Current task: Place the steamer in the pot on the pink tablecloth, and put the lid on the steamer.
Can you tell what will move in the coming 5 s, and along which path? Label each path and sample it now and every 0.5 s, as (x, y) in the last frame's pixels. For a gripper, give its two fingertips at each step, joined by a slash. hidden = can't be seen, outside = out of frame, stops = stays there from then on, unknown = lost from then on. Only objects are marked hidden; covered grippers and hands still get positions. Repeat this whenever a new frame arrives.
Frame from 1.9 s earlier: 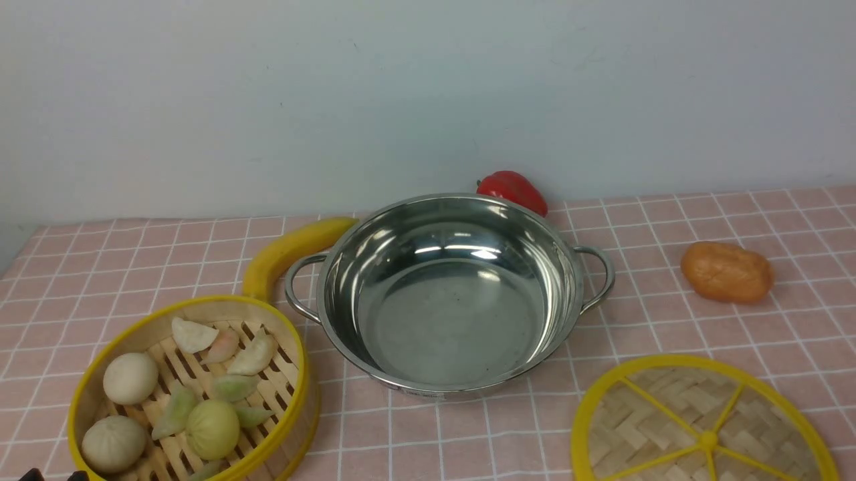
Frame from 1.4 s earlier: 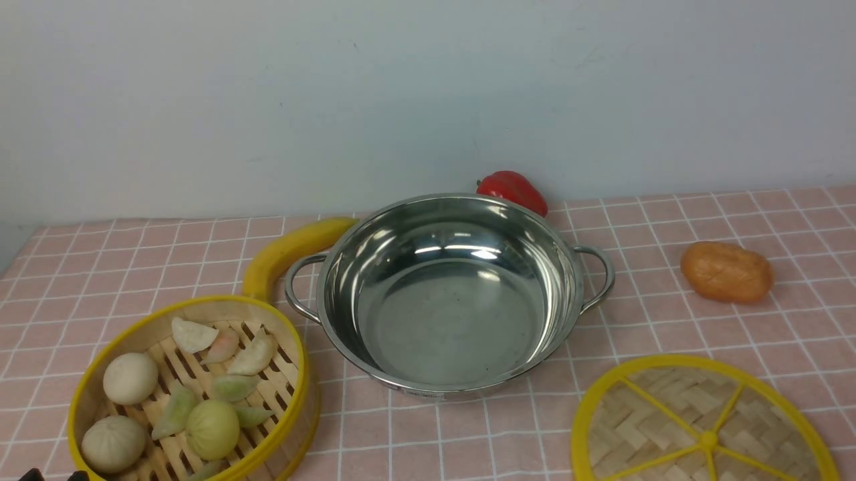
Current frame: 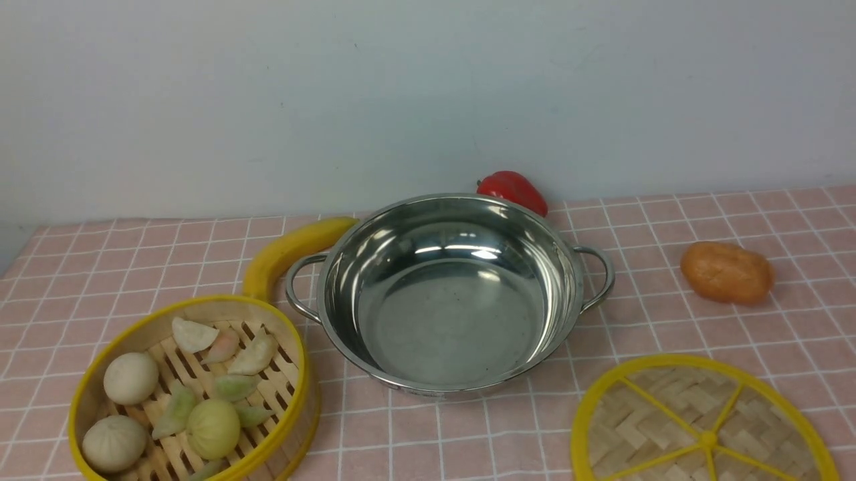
yellow-rimmed bamboo steamer with dumplings: (194, 398) (194, 398) (194, 398) (194, 398) (194, 398) (173, 387) (131, 309) (334, 216) (444, 258) (447, 286) (449, 292)
robot's left gripper: outside outside outside (42, 379)/(75, 375) (65, 412)/(95, 409) (83, 416)/(89, 415) outside (277, 177)/(282, 178) (352, 218)/(356, 219) (362, 261)/(366, 262) (362, 264)/(377, 267)

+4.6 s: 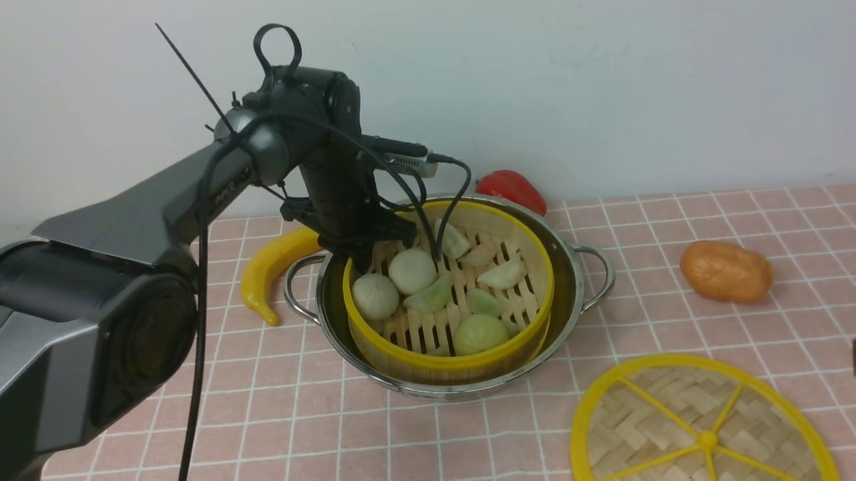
yellow-rimmed woven bamboo lid: (708, 445) (708, 445) (708, 445) (708, 445) (708, 445) (708, 445) (708, 445) (718, 425) (729, 405) (740, 385) (548, 246)
robot's left gripper: (363, 265)/(368, 266) (360, 253)/(382, 258) outside outside outside (37, 372)/(37, 372) stops
robot's right gripper: outside outside (822, 289)/(851, 287) (614, 301)/(637, 295) (709, 327)/(741, 316) (701, 405)/(730, 394) (698, 423)/(726, 411) (696, 415)/(724, 407) (697, 442)/(720, 435) (751, 373)/(771, 367) (521, 204)/(537, 198)

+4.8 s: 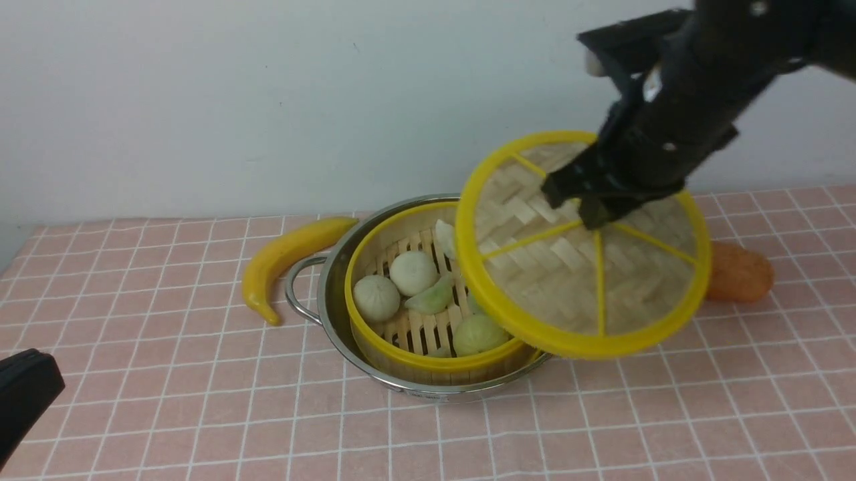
yellow-rimmed woven bamboo lid: (584, 244) (475, 249) (458, 260) (456, 272) (453, 279) (448, 273) (443, 267) (445, 258) (452, 253) (458, 246) (459, 260)
robot's right gripper: (599, 216)/(616, 210) (466, 218)/(480, 213) (457, 235)/(471, 229) (449, 253)/(463, 247) (444, 240)/(458, 233) (436, 243)/(449, 237) (436, 241)/(449, 235) (441, 236)/(454, 230) (447, 236)/(461, 230) (459, 209)/(473, 202) (459, 225)/(472, 218)

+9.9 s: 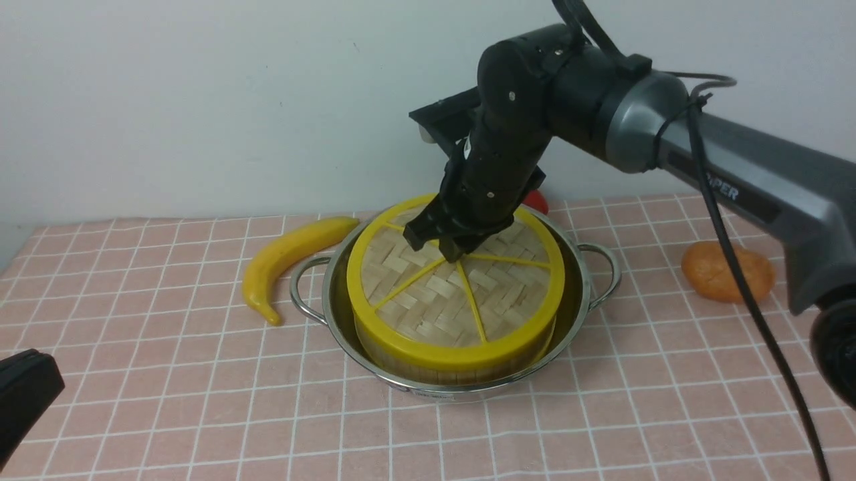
robot's left gripper: (37, 372)/(40, 373) (37, 372)/(40, 373) (37, 372)/(40, 373) (37, 372)/(40, 373) (36, 372)/(41, 374) outside outside outside outside/(3, 330) stops
robot's right gripper: (449, 252)/(462, 246) (447, 253)/(460, 247) (448, 241)/(461, 234) (448, 248)/(461, 241) (430, 225)/(458, 213) outside (795, 147)/(795, 147) (817, 138)/(820, 136) outside outside outside

